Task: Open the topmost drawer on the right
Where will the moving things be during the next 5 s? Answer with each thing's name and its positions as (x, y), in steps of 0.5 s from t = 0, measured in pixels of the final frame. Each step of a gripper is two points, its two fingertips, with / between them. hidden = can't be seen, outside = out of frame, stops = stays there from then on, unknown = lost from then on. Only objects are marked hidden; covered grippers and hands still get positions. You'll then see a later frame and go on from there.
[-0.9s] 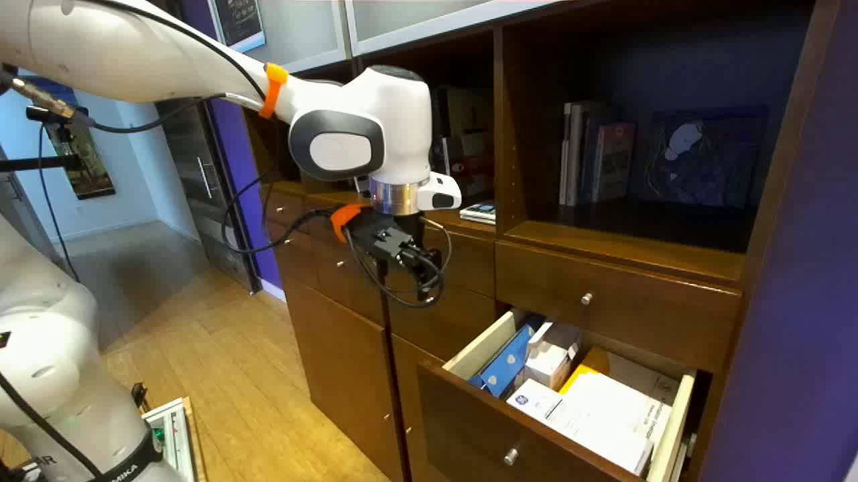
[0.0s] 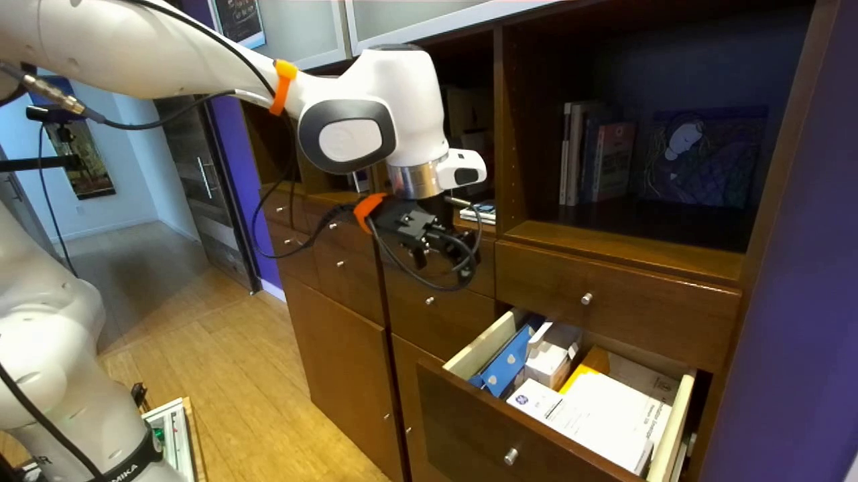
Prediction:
dark wooden drawer with silver knob: (611, 303) (611, 303) (611, 303) (611, 303) (611, 303) (611, 304) (609, 307) (602, 319) (588, 344) (580, 355) (576, 359)
gripper: (465, 284)/(426, 269) (537, 285)/(491, 273) (582, 302)/(532, 290) (596, 303)/(553, 292) (603, 312)/(570, 301) (593, 308)/(581, 304) (591, 309)/(582, 307) (576, 327)/(567, 324) (544, 365)/(535, 360) (528, 386)/(518, 381) (546, 419)/(504, 397)

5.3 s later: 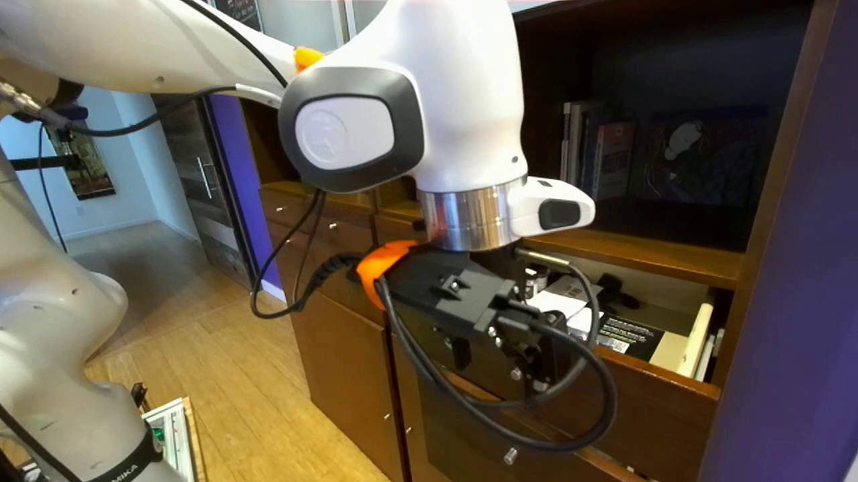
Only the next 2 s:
gripper: (534, 406)/(470, 372) (526, 304)/(466, 286) (535, 294)/(479, 278) (539, 321)/(481, 304) (533, 329)/(474, 313)

